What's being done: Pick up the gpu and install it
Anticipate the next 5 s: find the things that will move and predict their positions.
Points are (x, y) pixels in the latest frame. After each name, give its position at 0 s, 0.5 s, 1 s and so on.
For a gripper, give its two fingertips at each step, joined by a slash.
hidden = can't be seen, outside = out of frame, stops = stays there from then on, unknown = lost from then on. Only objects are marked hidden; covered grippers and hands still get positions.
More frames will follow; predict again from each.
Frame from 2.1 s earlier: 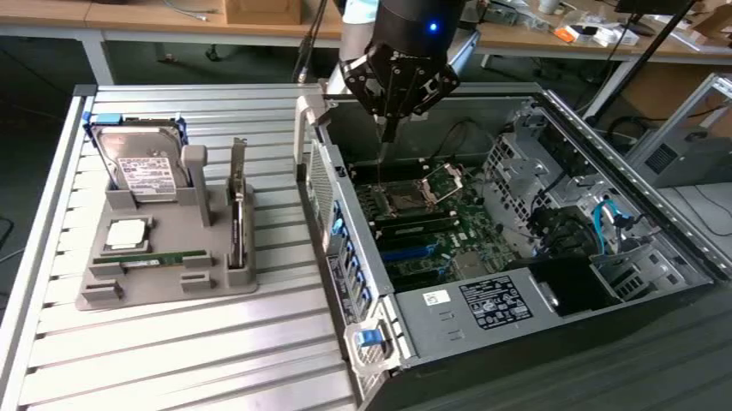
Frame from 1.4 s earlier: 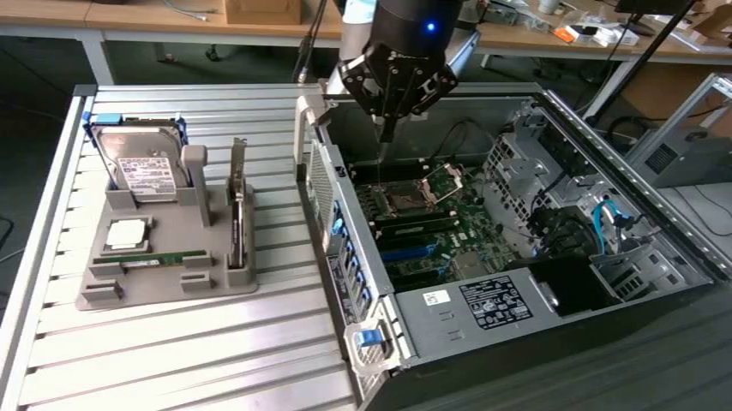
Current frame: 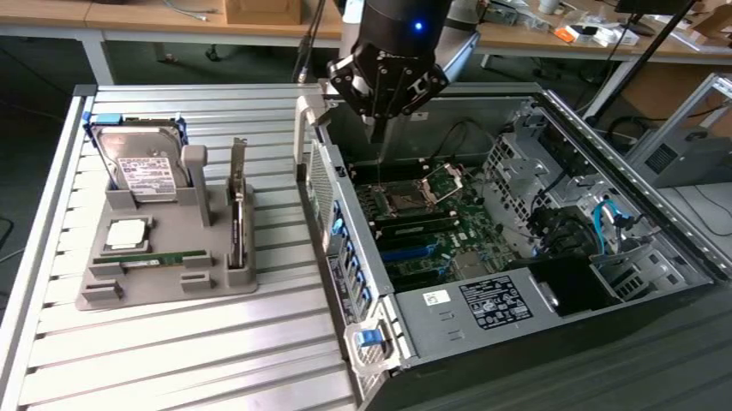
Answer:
gripper: (373, 136)/(373, 136) (369, 137)/(369, 137) (365, 137)/(365, 137) (362, 137)/(361, 137) (356, 137)/(356, 137) (349, 138)/(349, 138) (344, 138)/(343, 138) (337, 138)/(336, 138) (330, 139)/(329, 139) (320, 140)/(319, 140) (309, 141)/(308, 141)

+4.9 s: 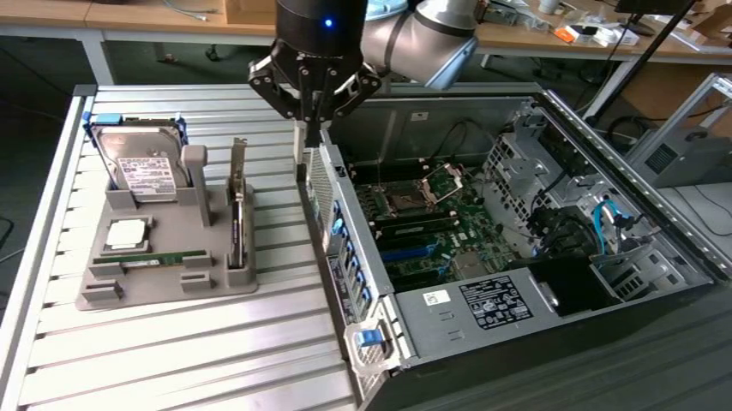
gripper: (311, 140)/(310, 140) (300, 141)/(300, 141) (289, 142)/(289, 142) (278, 143)/(277, 143) (267, 144)/(266, 144) (258, 145)/(258, 145) (252, 145)/(252, 145) (252, 145)/(251, 145) (252, 145)/(251, 145) (261, 145)/(243, 145) (267, 144)/(236, 145)

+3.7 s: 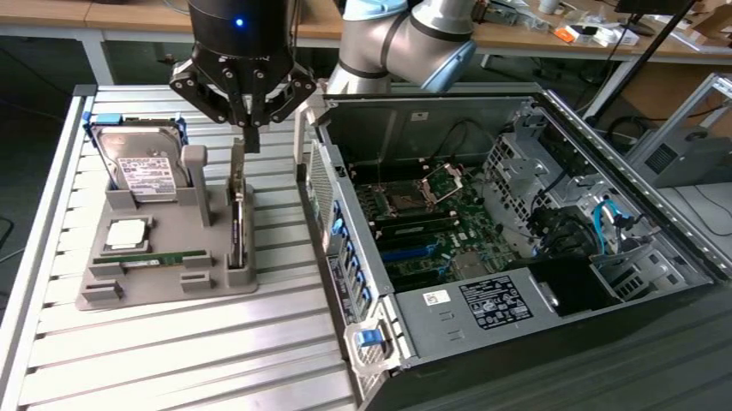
gripper: (252, 145)/(251, 145) (252, 145)/(251, 145) (261, 145)/(242, 145) (267, 144)/(236, 145) (267, 144)/(236, 145) (264, 145)/(233, 146) (263, 148)/(232, 149) (263, 151)/(232, 152) (263, 154)/(232, 154) stops

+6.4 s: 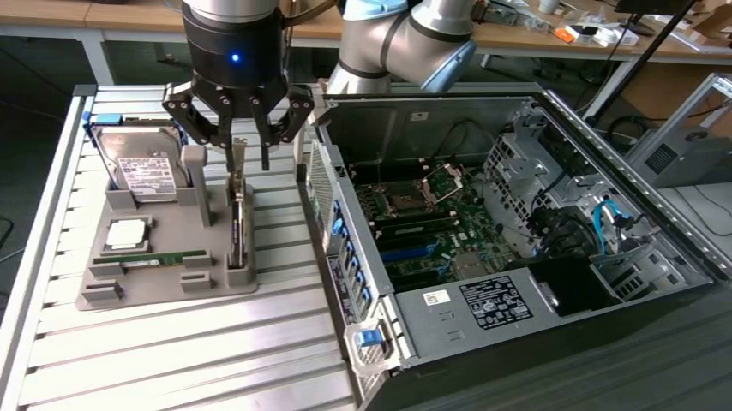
gripper: (263, 163)/(233, 164) (263, 164)/(233, 165) (263, 166)/(234, 167) (263, 168)/(234, 169) (263, 170)/(234, 171) (263, 172)/(234, 173) (263, 173)/(234, 175) (263, 176)/(234, 177) stops

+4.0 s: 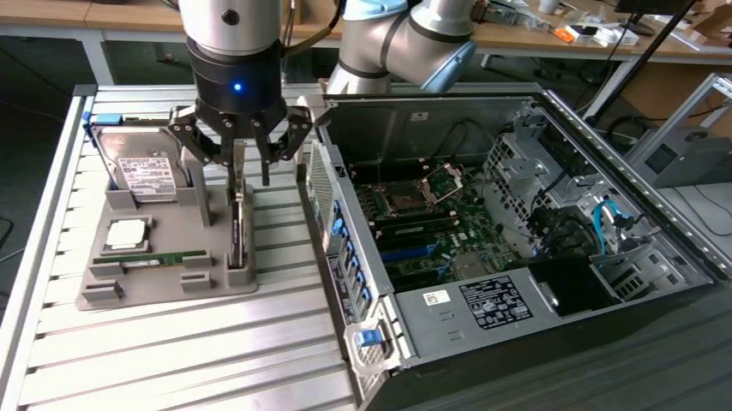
gripper: (263, 179)/(234, 180) (262, 181)/(234, 182) (261, 180)/(233, 181) (260, 180)/(231, 181) (258, 181)/(230, 182) (254, 181)/(227, 182) (254, 183)/(227, 184) (254, 185)/(227, 186) (253, 188)/(226, 189) stops

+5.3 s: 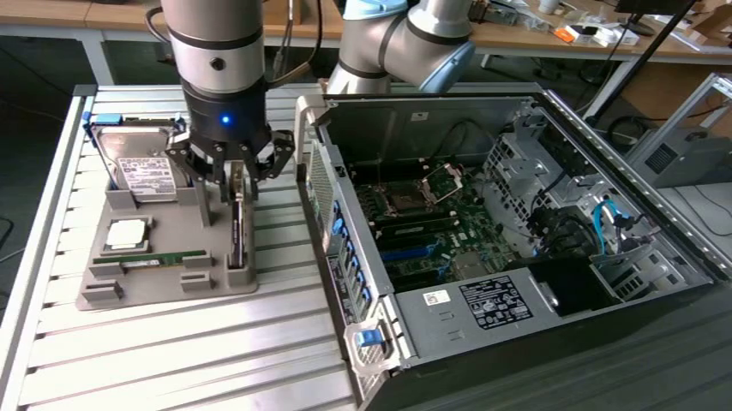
gripper: (253, 193)/(226, 195) (253, 195)/(226, 197) (252, 198)/(226, 199) (252, 200)/(226, 202) (252, 203)/(226, 205) (252, 206)/(226, 207) (252, 209)/(227, 211) stops

